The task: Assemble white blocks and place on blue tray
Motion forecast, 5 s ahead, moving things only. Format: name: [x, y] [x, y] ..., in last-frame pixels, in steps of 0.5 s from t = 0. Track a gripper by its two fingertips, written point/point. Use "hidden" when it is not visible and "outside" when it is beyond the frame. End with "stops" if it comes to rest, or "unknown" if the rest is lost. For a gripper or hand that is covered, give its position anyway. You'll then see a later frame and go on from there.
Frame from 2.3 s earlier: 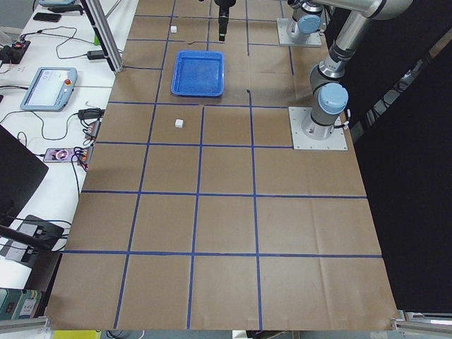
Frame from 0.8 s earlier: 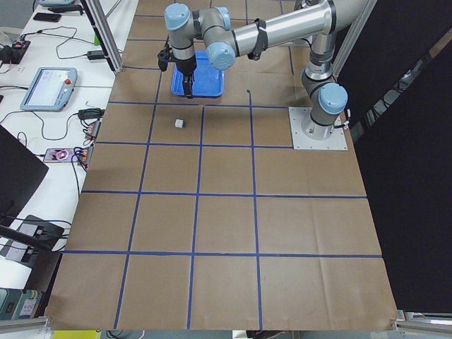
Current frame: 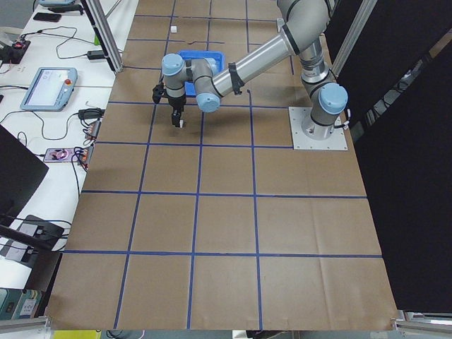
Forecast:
small white block: [179, 123] [179, 123] [179, 123] [179, 123] [179, 124] [189, 101] [198, 78] [202, 71] [204, 72] [206, 76] [206, 76]
robot's left gripper: [178, 126]/[182, 112] [178, 130]/[182, 116] [177, 131]/[181, 117] [178, 130]/[181, 120] [177, 126]/[179, 121] [182, 98]/[185, 94] [196, 76]/[201, 74] [200, 73]/[206, 73] [201, 75]/[207, 75] [203, 79]/[211, 79] [199, 74]/[215, 75]
robot's right gripper: outside outside outside outside outside [183, 13]/[169, 12] [180, 24]/[166, 23] [181, 28]/[168, 28] [183, 30]/[170, 30] [182, 31]/[171, 31] [179, 31]/[172, 31]

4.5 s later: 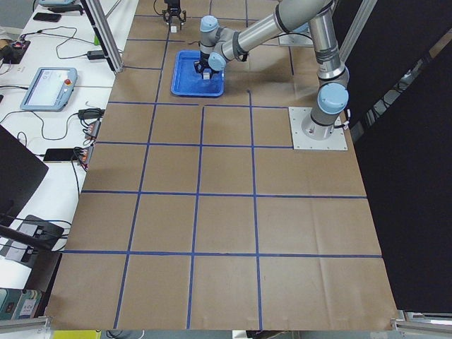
small white block: [174, 29] [174, 29] [173, 28] [172, 27] [169, 26] [175, 43] [182, 55] [193, 60] [200, 64] [204, 68] [206, 70]
robot's left gripper: [203, 79]/[211, 79] [199, 74]/[215, 75] [206, 59]/[223, 58] [217, 47]/[236, 43] [217, 40]/[236, 34] [214, 42]/[228, 32] [217, 47]/[224, 34] [219, 49]/[218, 34] [215, 51]/[214, 36] [217, 53]/[216, 39] [218, 53]/[217, 40]
robot's right gripper: [182, 31]/[171, 31] [179, 31]/[172, 31] [177, 30]/[171, 30] [176, 28]/[170, 27] [174, 28]/[169, 28] [177, 41]/[171, 40] [188, 61]/[182, 60] [200, 64]/[194, 62] [207, 66]/[201, 64] [209, 70]/[203, 68] [210, 72]/[204, 71]

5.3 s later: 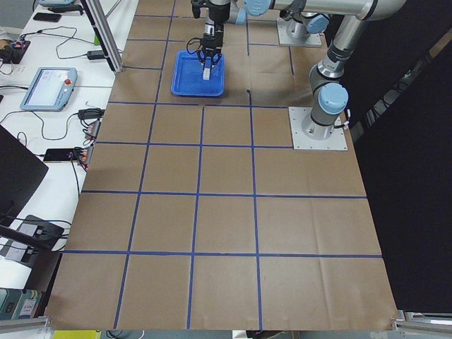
robot's right gripper: [211, 73]/[205, 72] [211, 73]/[205, 72] [211, 73]/[205, 72] [211, 73]/[205, 72] [211, 73]/[205, 72] [212, 73]/[204, 72] [213, 70]/[198, 67] [207, 60]/[192, 56] [200, 36]/[188, 31] [205, 13]/[197, 6] [216, 0]/outside

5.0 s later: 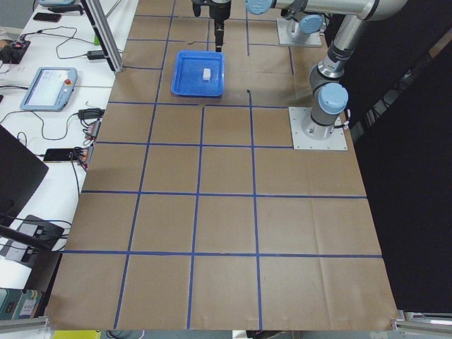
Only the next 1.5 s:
robot's right gripper: [216, 0]/outside outside outside outside

